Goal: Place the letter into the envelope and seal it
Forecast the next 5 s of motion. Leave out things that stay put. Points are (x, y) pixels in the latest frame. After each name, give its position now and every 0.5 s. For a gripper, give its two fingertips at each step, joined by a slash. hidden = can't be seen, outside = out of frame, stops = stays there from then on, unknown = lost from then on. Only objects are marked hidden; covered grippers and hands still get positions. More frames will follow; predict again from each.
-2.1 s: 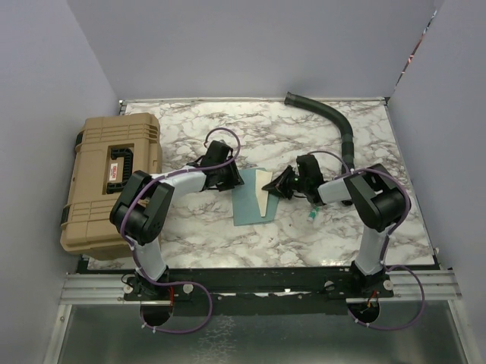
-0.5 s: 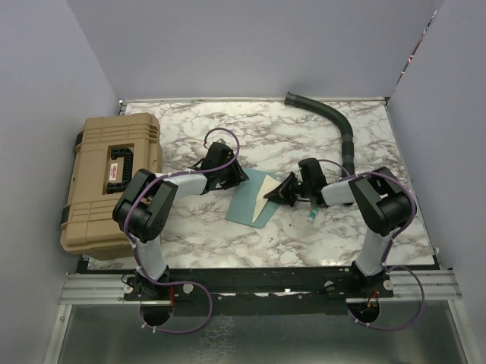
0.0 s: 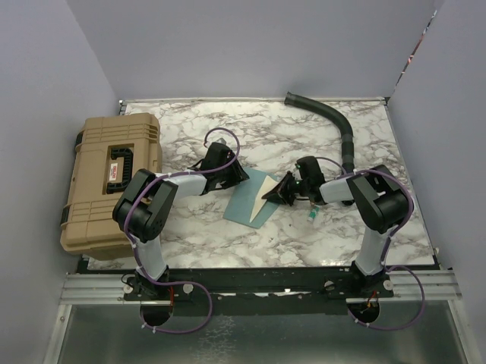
teal envelope: (252, 198) (253, 199) (253, 199) (255, 199) (258, 198) (256, 196) (255, 194) (256, 193) (260, 189) stops
cream folded letter: (261, 197) (261, 199) (261, 199) (262, 199) (265, 197) (263, 194) (262, 193) (263, 191) (265, 187) stops
robot's right gripper: (263, 198)/(263, 198) (267, 203)/(267, 203) (264, 199)/(264, 199) (263, 192)/(270, 197) (275, 193)/(276, 194) (271, 190)/(271, 190) (270, 189)/(270, 189) (266, 183)/(270, 186) (265, 178)/(265, 178) stops

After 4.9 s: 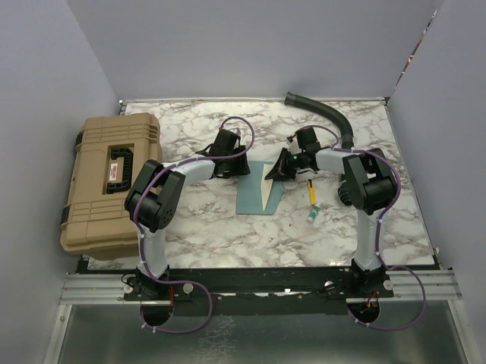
robot's left gripper: (240, 174)/(250, 173) (233, 184)/(243, 183) (245, 213)/(247, 213) (243, 213)/(245, 213) (243, 213)/(244, 213) (244, 213)/(245, 213) (245, 212)/(245, 212) (243, 211)/(245, 211) (242, 210)/(244, 210) (239, 207)/(241, 207) (239, 207)/(242, 207)
robot's right gripper: (266, 179)/(266, 179) (268, 181)/(268, 182) (268, 181)/(268, 182) (271, 182)/(271, 182) (273, 182)/(273, 182) (268, 188)/(273, 193) (263, 199)/(265, 201) (266, 201)/(268, 202) (267, 203)/(267, 203) stops

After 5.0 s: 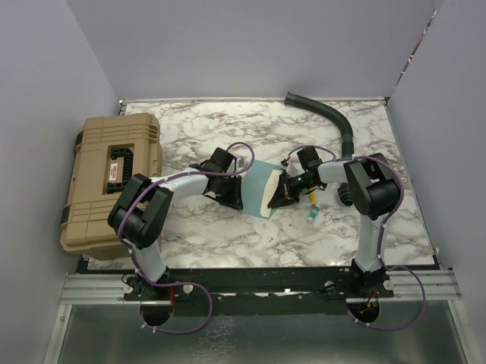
robot's left gripper: (239, 207)/(242, 207) (239, 207)/(244, 207) (232, 197)/(248, 197) (235, 181)/(245, 181) (243, 182)/(246, 182) (244, 184)/(249, 183) (232, 195)/(246, 192) (240, 207)/(246, 206) (243, 211)/(249, 210) (237, 204)/(245, 203) (214, 162)/(239, 160)
robot's right gripper: (268, 206)/(268, 206) (270, 196)/(275, 200) (272, 191)/(276, 193) (276, 187)/(279, 189) (271, 185)/(272, 186) (267, 185)/(270, 187) (271, 194)/(277, 198) (264, 201)/(270, 205) (261, 201)/(266, 206) (285, 176)/(296, 180) (313, 199)/(325, 204)

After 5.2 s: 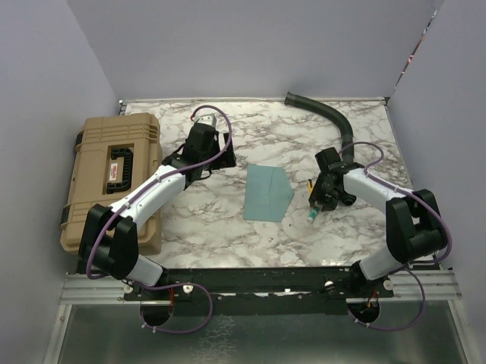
green and white glue stick: (313, 214) (313, 205) (301, 175) (290, 148) (282, 140) (276, 148) (277, 150) (274, 152) (265, 153) stops
robot's left gripper: (211, 161)/(235, 158) (225, 159)/(247, 157) (267, 143)/(282, 144) (287, 143)/(291, 144) (282, 152)/(283, 154) (279, 156)/(280, 157) (278, 159)/(279, 161) (277, 157)/(278, 159) (264, 161)/(266, 163) stops
robot's right gripper: (313, 204)/(323, 209) (315, 199)/(317, 200) (297, 137)/(299, 138) (286, 128)/(287, 129) (285, 122)/(295, 125) (281, 141)/(288, 142) (279, 143)/(283, 144) (284, 142)/(286, 143) (309, 125)/(311, 126) (317, 167)/(320, 168) (316, 167)/(320, 168)

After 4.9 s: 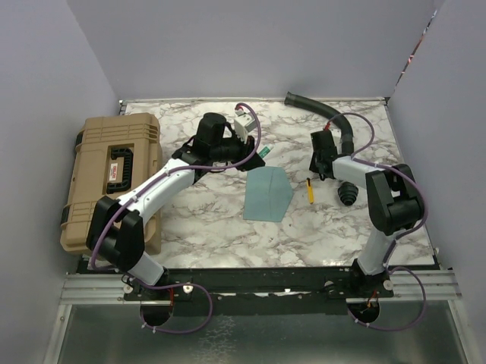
green and white glue stick: (264, 152) (264, 152) (264, 139) (267, 121) (268, 127) (267, 129) (267, 137) (269, 138) (263, 129) (256, 116) (253, 113)
robot's left gripper: (263, 161)/(265, 163) (264, 161)/(265, 162) (265, 149)/(267, 150) (271, 131)/(273, 132) (273, 134)/(275, 135) (270, 134)/(278, 137) (263, 139)/(271, 143) (272, 141)/(272, 141) (265, 132)/(266, 132) (262, 120)/(263, 120) (260, 119)/(260, 119)
robot's right gripper: (317, 166)/(320, 167) (312, 166)/(324, 170) (302, 139)/(317, 145) (269, 122)/(273, 127) (269, 119)/(271, 121) (268, 120)/(268, 121) (266, 129)/(266, 129) (266, 130)/(266, 129) (269, 130)/(275, 126) (253, 137)/(262, 132) (254, 132)/(262, 128)

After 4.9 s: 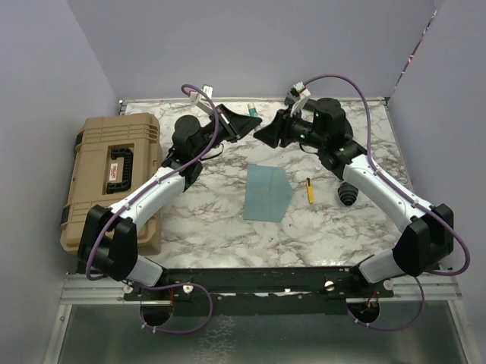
green and white glue stick: (253, 113) (252, 112) (252, 110) (250, 112) (247, 110) (246, 105) (242, 101) (239, 99) (239, 98) (238, 97) (241, 93)
robot's left gripper: (260, 120)/(261, 120) (260, 119)/(260, 118) (257, 119)/(259, 118) (255, 118)/(261, 117) (253, 115)/(254, 115) (254, 101)/(255, 100) (246, 94)/(247, 94) (246, 95)/(247, 94) (246, 95)/(247, 94) (246, 95)/(247, 94) (250, 89)/(251, 90)
robot's right gripper: (255, 132)/(263, 129) (251, 129)/(259, 124) (254, 126)/(254, 126) (252, 127)/(253, 127) (249, 130)/(250, 129) (252, 116)/(252, 116) (263, 111)/(261, 114) (247, 115)/(257, 101) (244, 111)/(252, 100) (246, 107)/(246, 105) (252, 103)/(252, 102)

